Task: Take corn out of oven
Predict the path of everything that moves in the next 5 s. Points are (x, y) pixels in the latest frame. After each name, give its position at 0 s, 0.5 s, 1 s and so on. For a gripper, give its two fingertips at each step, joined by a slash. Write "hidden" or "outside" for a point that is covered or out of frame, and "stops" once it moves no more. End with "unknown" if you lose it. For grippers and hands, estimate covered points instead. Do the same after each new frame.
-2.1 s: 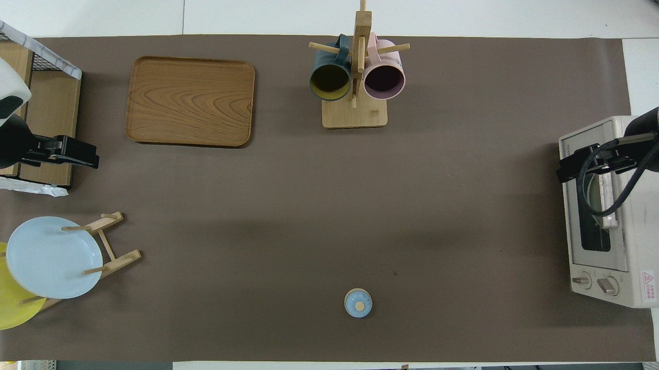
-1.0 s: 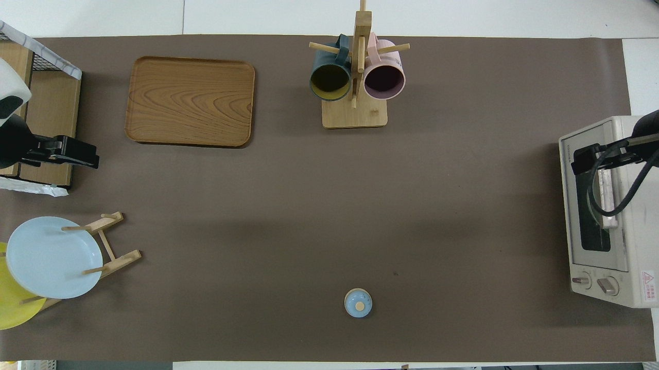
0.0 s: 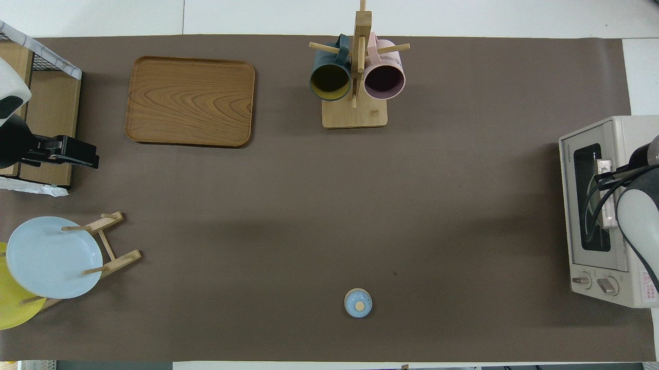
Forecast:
toaster oven door: (594, 195) (593, 195) (582, 196) (570, 197) (559, 198) (546, 199) (538, 201) stops
robot's right gripper: (609, 181)/(609, 181) (608, 188)/(608, 188) (606, 189)/(605, 189) (582, 189)/(582, 189) (536, 190)/(536, 190) (516, 191)/(516, 191) (501, 193)/(501, 193) (494, 198)/(493, 198) (497, 195)/(497, 195) (535, 191)/(525, 193) (554, 204)/(542, 204)

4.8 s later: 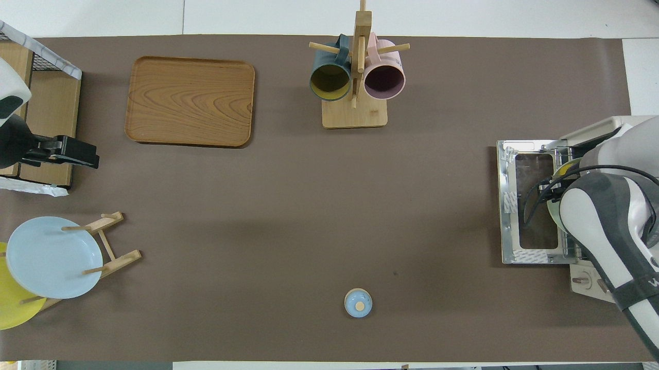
light green plate: (586, 196) (586, 196) (587, 198) (570, 196) hidden hidden (382, 207) stops
yellow corn cob: (575, 198) (575, 198) (576, 200) (561, 198) hidden hidden (387, 207) (385, 207) (387, 207) hidden (374, 207)
robot's left gripper: (92, 160)/(37, 159) (92, 160)/(37, 159) (92, 160)/(37, 159) (92, 160)/(37, 159) (92, 160)/(37, 159) (92, 160)/(37, 159) (92, 160)/(37, 159) (92, 161)/(37, 160) (92, 161)/(37, 160) (98, 162)/(43, 160) (165, 167)/(114, 163)
robot's right gripper: (552, 198)/(541, 198) (553, 206)/(541, 207) (550, 209)/(546, 210) (541, 209)/(540, 209) (468, 212)/(466, 213) (395, 214)/(394, 214) (342, 215)/(341, 215) (341, 211)/(340, 211) (342, 205)/(332, 205) (371, 188)/(348, 188) (475, 178)/(449, 180)

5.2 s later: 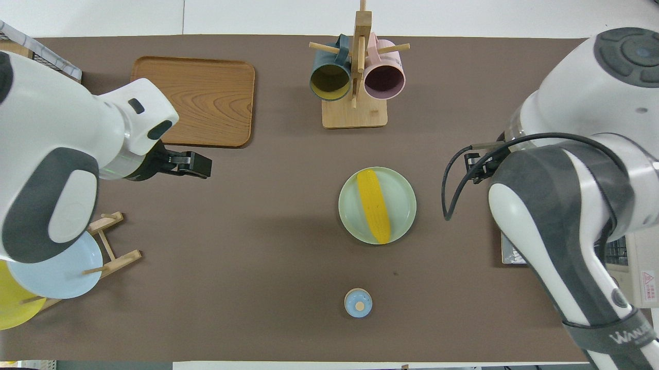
yellow corn cob: (374, 207) (374, 207) (374, 207) (374, 207) (374, 207) (374, 207) (374, 206) (372, 204) (293, 164) (199, 119) (172, 99)
robot's left gripper: (200, 170)/(152, 167) (311, 188)/(268, 187) (369, 203)/(329, 206) (386, 188)/(349, 194) (388, 189)/(352, 196) (391, 195)/(354, 202) (386, 197)/(357, 202) (381, 191)/(361, 195) (302, 150)/(280, 154) (195, 113)/(173, 115) (180, 84)/(160, 86)
robot's right gripper: (502, 176)/(476, 178) (540, 179)/(506, 183) (578, 177)/(522, 186) (581, 185)/(527, 195) (593, 186)/(539, 194) (598, 184)/(544, 193) (600, 184)/(547, 193) (606, 184)/(552, 192) (605, 184)/(552, 191) (605, 184)/(552, 191) (560, 185)/(528, 190)

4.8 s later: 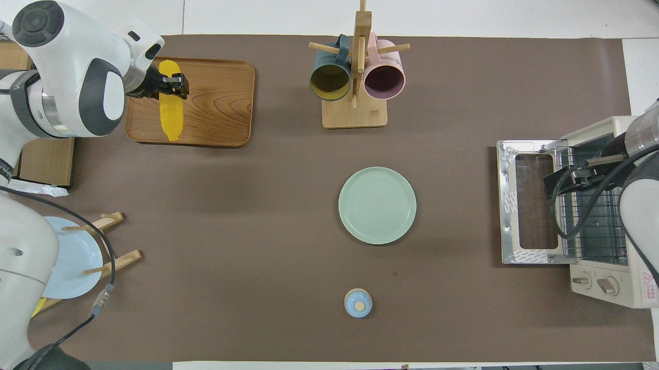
toaster oven door: (534, 201) (534, 201) (534, 201) (534, 201) (537, 201) (554, 199) (593, 195) stops
yellow corn cob: (171, 101) (174, 97) (177, 94) stops
robot's left gripper: (182, 91)/(161, 93) (187, 87)/(167, 88) (189, 82)/(169, 83) (192, 75)/(157, 77) (161, 76)/(120, 78) (110, 101)/(60, 103) (78, 123)/(23, 127) (76, 168)/(21, 172) (92, 164)/(37, 166) stops
robot's right gripper: (603, 184)/(550, 192) (496, 208)/(487, 210) (474, 221)/(473, 221) (490, 225)/(490, 225) (496, 226)/(495, 226) (532, 218)/(532, 218) (613, 208)/(613, 208) (617, 200)/(616, 201) (580, 197)/(580, 197) (599, 189)/(560, 195) (607, 181)/(553, 190)

